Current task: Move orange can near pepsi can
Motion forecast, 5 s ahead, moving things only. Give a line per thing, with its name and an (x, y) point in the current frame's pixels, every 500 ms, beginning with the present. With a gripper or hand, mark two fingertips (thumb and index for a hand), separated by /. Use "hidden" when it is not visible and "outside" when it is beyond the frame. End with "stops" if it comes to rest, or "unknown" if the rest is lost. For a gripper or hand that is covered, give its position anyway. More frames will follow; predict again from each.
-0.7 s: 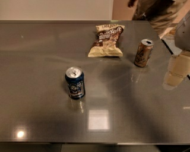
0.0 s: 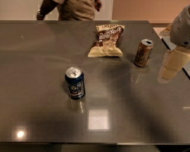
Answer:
orange can: (144, 53) (144, 53) (144, 53) (144, 54) (144, 54) (144, 54) (143, 53) (143, 53) (141, 52) (137, 51) (130, 52)
robot gripper: (162, 82)/(159, 77) (155, 72)/(153, 67) (149, 61)/(148, 57) (147, 57)/(147, 51) (145, 57)/(145, 50) (144, 58)/(145, 52) (142, 58)/(143, 50) (142, 56)/(142, 48) (140, 54)/(140, 46) (136, 52)/(137, 44) (130, 54)/(131, 45)
human hand: (96, 9)/(98, 11) (48, 7)/(50, 9) (0, 6)/(2, 8) outside outside outside outside outside outside outside outside

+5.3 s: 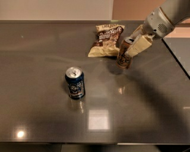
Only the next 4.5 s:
orange can: (126, 53) (120, 57) (115, 61) (110, 66) (105, 71) (102, 74) (100, 77) (99, 79) (98, 80) (97, 79)
robot gripper: (126, 55)/(126, 46) (121, 59)/(120, 50) (115, 63)/(115, 53) (110, 68)/(109, 58) (106, 73)/(105, 62) (103, 77)/(102, 66) (102, 80)/(100, 68) (101, 83)/(98, 70) (100, 84)/(97, 71) (99, 83)/(96, 69)

